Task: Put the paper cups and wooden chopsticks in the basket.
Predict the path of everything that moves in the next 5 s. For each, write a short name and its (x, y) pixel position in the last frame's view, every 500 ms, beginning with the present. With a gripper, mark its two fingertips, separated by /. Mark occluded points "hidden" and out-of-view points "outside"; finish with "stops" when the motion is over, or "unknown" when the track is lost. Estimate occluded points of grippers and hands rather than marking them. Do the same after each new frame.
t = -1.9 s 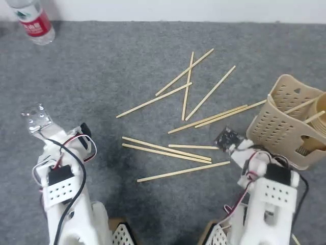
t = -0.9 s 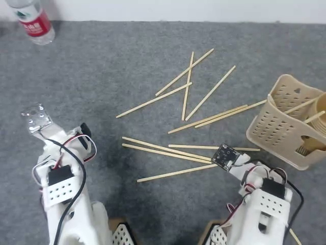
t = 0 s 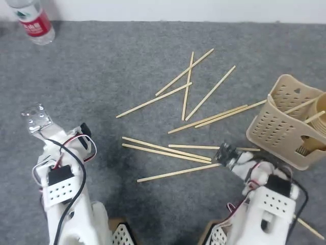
wooden chopstick: (284, 208) hidden (311, 64) hidden (311, 75) hidden hidden (270, 106) stops
wooden chopstick: (208, 119) (208, 119) (208, 119) (208, 119) (208, 119) (208, 119) (208, 119) (208, 119) (208, 118) (207, 117) (205, 112)
wooden chopstick: (232, 113) (232, 113) (232, 113) (232, 113) (232, 113) (232, 113) (232, 113) (232, 113) (230, 113) (228, 113) (225, 114)
right gripper: (274, 203)/(278, 200) (275, 166)/(280, 163) (302, 78)/(309, 79) (322, 46)/(324, 48) (314, 61)/(319, 63) (292, 67)/(313, 67) (257, 82)/(282, 78) (214, 106)/(233, 97) (218, 110)/(229, 103) (222, 115)/(226, 108) (222, 116)/(223, 110)

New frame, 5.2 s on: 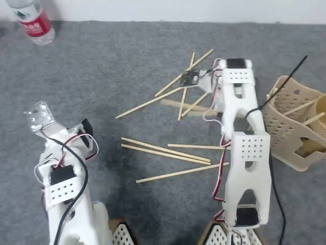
wooden chopstick: (269, 107) hidden hidden (272, 100) hidden hidden (283, 97) (284, 94) (285, 93) stops
wooden chopstick: (204, 109) hidden hidden (300, 48) (294, 61) (303, 61) (311, 61) (300, 73) (294, 83) (296, 90) (297, 95)
wooden chopstick: (224, 115) hidden hidden (297, 60) (291, 73) (300, 72) (308, 71) (299, 81) (295, 89) (298, 93) (300, 97)
right gripper: (222, 116)/(223, 110) (242, 73)/(247, 69) (267, 41)/(274, 40) (295, 57)/(302, 58) (286, 76)/(294, 77) (297, 68)/(304, 69) (307, 60)/(315, 62) (298, 79)/(318, 83) (272, 89)/(297, 91) (237, 88)/(262, 86) (209, 89)/(232, 84)

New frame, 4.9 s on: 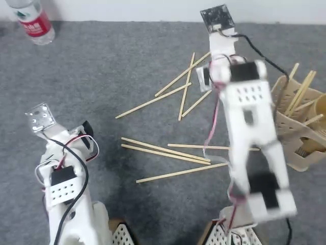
wooden chopstick: (209, 91) (209, 91) (209, 91) (209, 91) (210, 92) (210, 93) (212, 94) (220, 100) (222, 102) (222, 103) (219, 102)
right gripper: (210, 88)/(233, 83) (206, 94)/(228, 91) (205, 101)/(225, 97) (205, 98)/(225, 94) (205, 98)/(224, 92) (206, 102)/(222, 93) (206, 96)/(222, 88) (214, 103)/(224, 96) (217, 104)/(231, 96) (213, 104)/(232, 100) (212, 107)/(226, 104)

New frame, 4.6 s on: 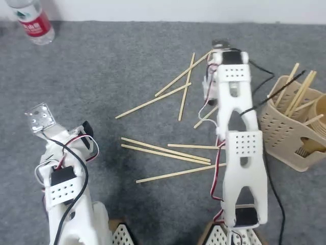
wooden chopstick: (297, 95) (297, 95) (297, 95) (297, 95) hidden hidden hidden (303, 99) hidden hidden hidden
wooden chopstick: (300, 97) (300, 97) (300, 97) (300, 97) hidden hidden hidden (307, 101) hidden hidden hidden
wooden chopstick: (222, 103) (218, 102) (215, 94) (228, 64) (282, 49) (304, 60) (307, 71) (297, 86) hidden hidden hidden
beige plastic basket: (294, 124) (294, 124) (294, 124) (294, 124) (294, 124) (294, 124) (294, 124) (294, 124) (294, 124) (294, 124) (278, 105)
stack of brown paper cups: (320, 121) (320, 121) (320, 121) (320, 121) hidden hidden hidden hidden hidden (320, 121) (311, 93)
right gripper: (212, 104)/(231, 102) (212, 107)/(224, 105) (213, 103)/(219, 101) (226, 71)/(233, 69) (277, 49)/(287, 48) (299, 60)/(308, 61) (304, 69)/(317, 71) (296, 88)/(323, 92) (282, 97)/(302, 99) (267, 102)/(275, 102) (250, 83)/(258, 82)

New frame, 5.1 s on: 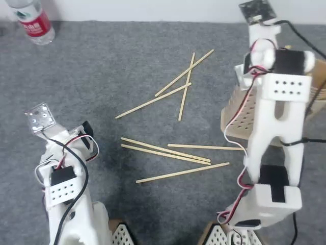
wooden chopstick: (184, 72) (184, 72) (184, 72) (184, 72) (184, 72) (184, 72) (184, 72) (185, 74) (187, 75) (188, 78) (189, 82)
wooden chopstick: (154, 101) (154, 101) (154, 101) (154, 101) (154, 101) (154, 101) (154, 101) (154, 101) (153, 101) (151, 103) (147, 106)
beige plastic basket: (275, 101) (273, 105) (270, 108) stops
stack of brown paper cups: (309, 88) (303, 93) (297, 98) stops
left gripper: (83, 124)/(86, 121) (96, 115)/(100, 113) (109, 106)/(114, 105) (151, 90)/(160, 93) (170, 79)/(187, 84) (171, 79)/(189, 85) (169, 82)/(187, 88) (166, 84)/(182, 91) (164, 85)/(177, 94) (163, 87)/(173, 98) (161, 89)/(168, 100)
right gripper: (247, 79)/(255, 78) (263, 84)/(279, 84) (280, 88)/(303, 89) (296, 132)/(318, 138) (300, 146)/(315, 154) (296, 147)/(309, 154) (292, 146)/(304, 153) (289, 147)/(299, 153) stops

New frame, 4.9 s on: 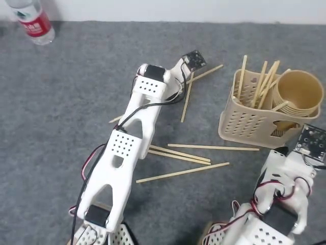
wooden chopstick: (190, 82) (187, 84) (184, 86) (184, 87) (184, 88) (189, 84) (209, 60) (229, 36) (244, 32) (223, 34) (181, 30)
wooden chopstick: (148, 106) (143, 106) (139, 107) (138, 107) (138, 108) (138, 108) hidden hidden hidden hidden (138, 108)
left gripper: (161, 90)/(168, 100) (161, 88)/(169, 100) (161, 86)/(170, 100) (161, 87)/(169, 100) (162, 92)/(167, 100) (166, 91)/(170, 96) (188, 71)/(193, 75) (209, 51)/(216, 54) (224, 51)/(231, 55) (208, 59)/(216, 63) (175, 63)/(184, 66)
right gripper: (287, 148)/(297, 153) (287, 148)/(297, 153) (287, 148)/(297, 153) (287, 148)/(297, 153) (287, 148)/(297, 153) (288, 148)/(298, 153) (289, 148)/(299, 154) (291, 149)/(300, 155) (292, 152)/(301, 157) (291, 153)/(301, 159) (291, 154)/(300, 159)

